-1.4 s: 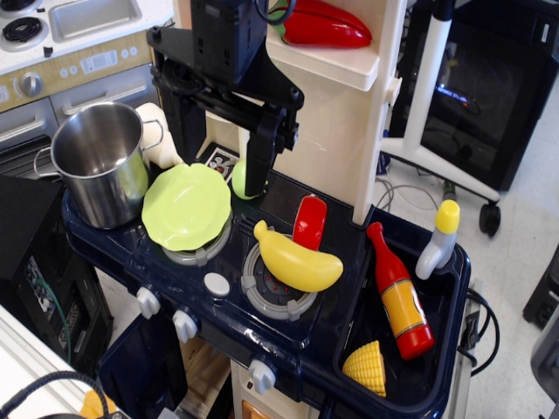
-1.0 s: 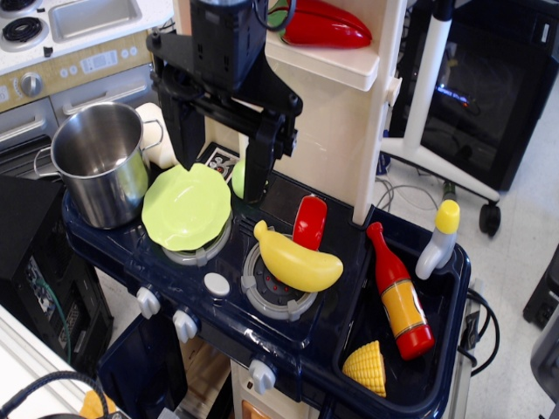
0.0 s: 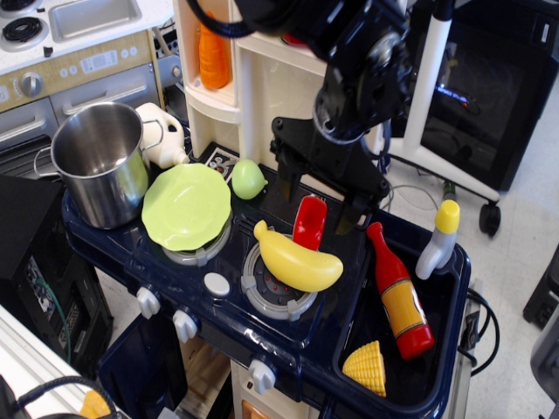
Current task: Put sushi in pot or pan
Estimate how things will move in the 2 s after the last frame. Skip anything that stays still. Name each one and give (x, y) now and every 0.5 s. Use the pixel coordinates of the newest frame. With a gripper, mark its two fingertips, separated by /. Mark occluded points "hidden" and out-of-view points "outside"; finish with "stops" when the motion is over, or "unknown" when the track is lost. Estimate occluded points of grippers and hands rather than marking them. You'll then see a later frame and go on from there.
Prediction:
red and white toy sushi: (309, 223) (304, 221) (301, 219) (284, 204) (227, 170)
black robot gripper: (285, 201)/(342, 234) (277, 219)/(327, 244) (273, 230)/(316, 248) (260, 214)/(298, 232) (207, 182)/(243, 198)

